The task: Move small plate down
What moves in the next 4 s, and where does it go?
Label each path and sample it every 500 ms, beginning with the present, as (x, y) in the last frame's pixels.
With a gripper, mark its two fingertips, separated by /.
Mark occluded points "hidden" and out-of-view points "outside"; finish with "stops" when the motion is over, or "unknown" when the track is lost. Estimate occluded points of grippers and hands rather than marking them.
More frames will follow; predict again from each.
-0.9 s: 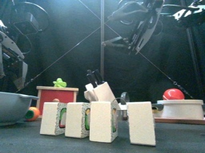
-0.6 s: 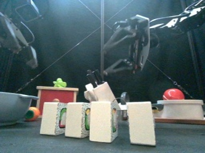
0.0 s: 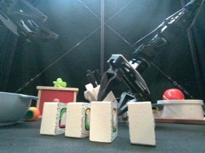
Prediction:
left gripper: (57, 37)/(46, 18) (57, 38)/(45, 20) (57, 38)/(45, 20) (57, 39)/(45, 21) (57, 39)/(45, 21) (56, 40)/(45, 21) (56, 40)/(44, 22) stops
right gripper: (97, 104)/(114, 116) (92, 109)/(111, 118) (100, 116)/(109, 119) (102, 113)/(110, 116) (104, 111)/(110, 113) (88, 106)/(93, 109) (69, 106)/(74, 108) (67, 111)/(71, 113) (69, 115)/(73, 117)

